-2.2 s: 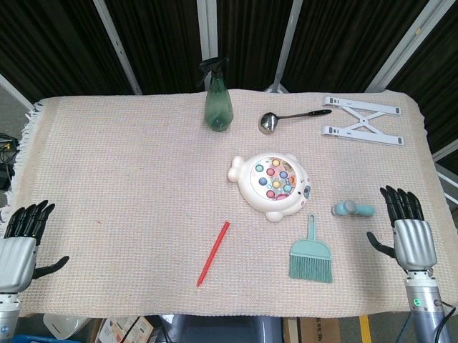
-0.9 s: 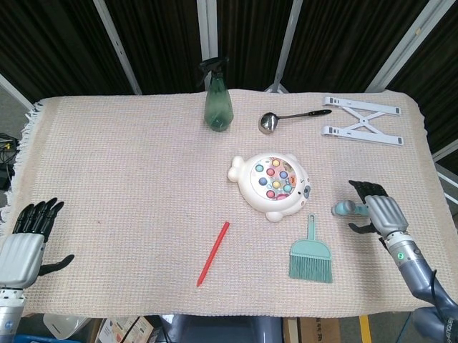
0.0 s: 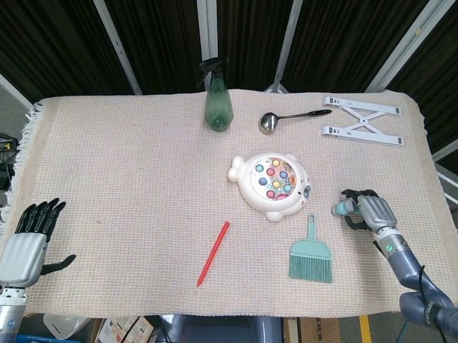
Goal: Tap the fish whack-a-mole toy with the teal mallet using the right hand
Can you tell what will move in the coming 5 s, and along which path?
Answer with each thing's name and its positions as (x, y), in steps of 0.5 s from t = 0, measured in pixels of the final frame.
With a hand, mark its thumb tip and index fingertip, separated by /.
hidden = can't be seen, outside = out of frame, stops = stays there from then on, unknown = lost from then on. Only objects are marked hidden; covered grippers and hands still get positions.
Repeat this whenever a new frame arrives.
teal toy mallet: (352, 209) (352, 209) (352, 209) (352, 207) (351, 204) (345, 197) (326, 187) (299, 181) (295, 184) (295, 183) (289, 180)
right robot hand: (346, 217)/(341, 193) (349, 214)/(343, 199) (351, 213)/(347, 201) (351, 210)/(350, 200) (351, 208)/(351, 200) (346, 202)/(346, 195) (328, 191)/(328, 183) (302, 184)/(299, 177) (297, 187)/(295, 180) (298, 186)/(294, 179) (292, 185)/(289, 177)

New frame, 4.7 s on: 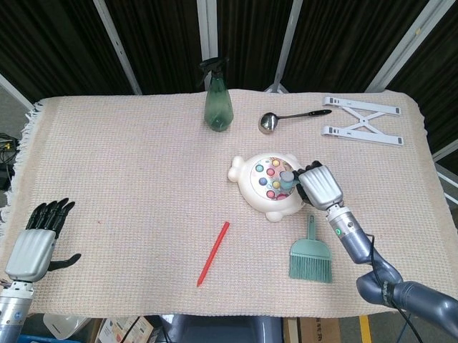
teal toy mallet: (295, 182) (287, 180) (289, 180) (312, 178) (337, 187) (343, 195) (345, 197) (347, 197) (348, 197) (348, 199) (349, 201)
right robot hand: (298, 185)/(294, 178) (290, 185)/(286, 177) (291, 185)/(288, 176) (316, 183)/(312, 175) (339, 191)/(337, 184) (344, 199)/(343, 192) (346, 201)/(345, 194) (347, 202)/(347, 194) (348, 205)/(348, 194) (348, 213)/(350, 192) (350, 213)/(348, 187)

